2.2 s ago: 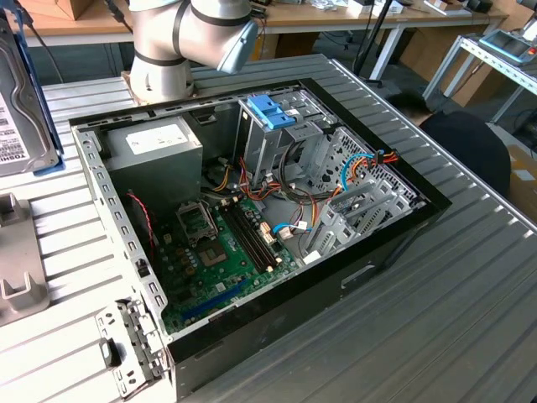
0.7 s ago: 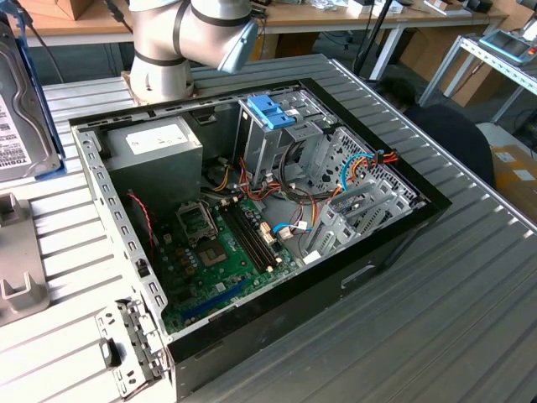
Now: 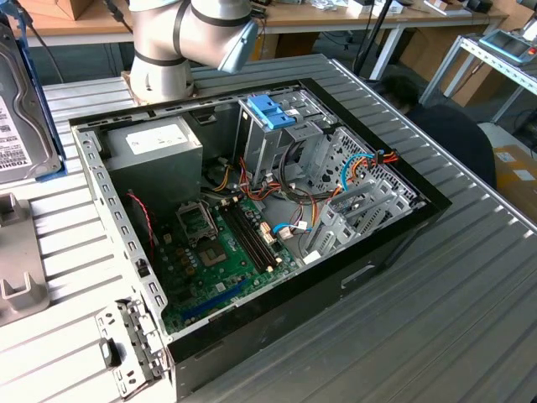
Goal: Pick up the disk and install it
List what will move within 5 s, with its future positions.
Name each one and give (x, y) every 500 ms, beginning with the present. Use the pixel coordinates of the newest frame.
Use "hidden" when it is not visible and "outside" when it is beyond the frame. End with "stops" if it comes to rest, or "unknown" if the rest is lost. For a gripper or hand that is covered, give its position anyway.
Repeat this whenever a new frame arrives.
hard disk in blue caddy: (23, 107) (23, 108) (23, 109) (23, 110) (24, 112) (24, 113) (24, 114) (25, 116) (25, 118) stops

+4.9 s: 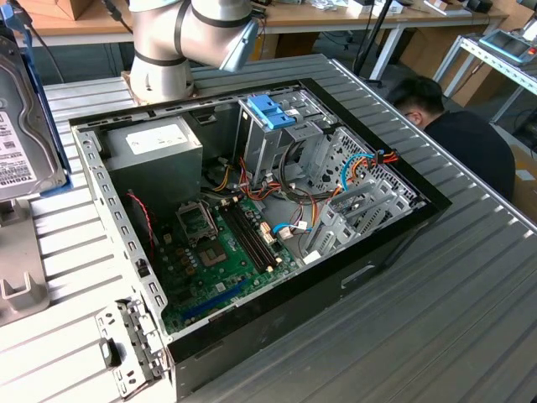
hard disk in blue caddy: (25, 120) (26, 122) (26, 123) (26, 124) (27, 126) (27, 127) (27, 129) (28, 131) (28, 134) stops

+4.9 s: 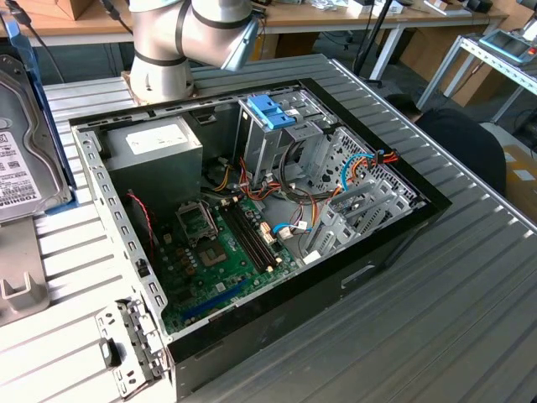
hard disk in blue caddy: (29, 137) (29, 139) (29, 141) (30, 144) (30, 146) (31, 148) (31, 151) (32, 153) (32, 155) (33, 158) (34, 161)

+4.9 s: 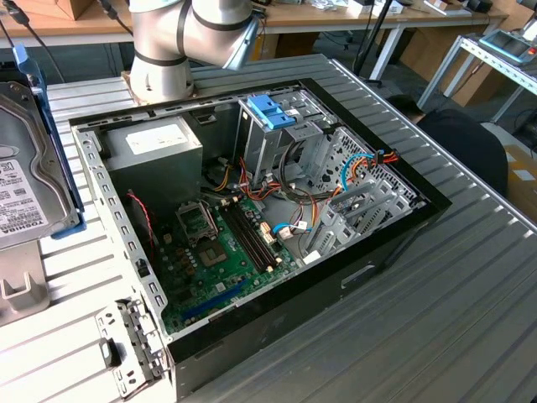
hard disk in blue caddy: (34, 160) (35, 163) (36, 166) (37, 168) (39, 170) (40, 173) stops

